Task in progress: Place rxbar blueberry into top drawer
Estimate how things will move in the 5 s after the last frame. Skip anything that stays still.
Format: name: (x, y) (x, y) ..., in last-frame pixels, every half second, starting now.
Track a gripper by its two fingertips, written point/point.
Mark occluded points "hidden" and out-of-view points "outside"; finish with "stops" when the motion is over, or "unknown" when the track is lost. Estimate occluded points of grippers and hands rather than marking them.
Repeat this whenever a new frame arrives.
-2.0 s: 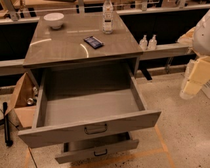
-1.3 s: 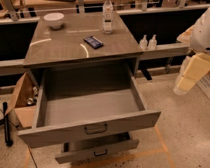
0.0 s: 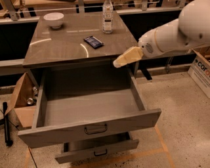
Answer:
robot gripper: (116, 65)/(139, 41) (115, 60)/(139, 38) (113, 59)/(137, 37) (103, 56)/(126, 35) (97, 55)/(120, 35) (93, 54)/(115, 34) (90, 52)/(112, 33) (88, 50)/(109, 33) (86, 49)/(107, 33) (86, 48)/(105, 34) (86, 47)/(101, 35)

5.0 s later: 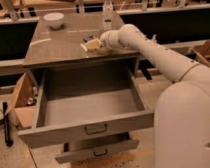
dark blue snack bar: (94, 42) (93, 42) (95, 40) (100, 39) (105, 48) (107, 59) (105, 72) (99, 82) (97, 92) (98, 100) (102, 106)
robot gripper: (86, 47)/(101, 35) (89, 45)/(98, 38) (94, 43)/(100, 36) (100, 42)/(106, 35) (106, 51)/(111, 42) (108, 63)/(113, 54) (106, 75)/(110, 66) (100, 86)/(103, 76) (96, 95)/(98, 86) (96, 101)/(98, 91) (96, 103)/(97, 90)

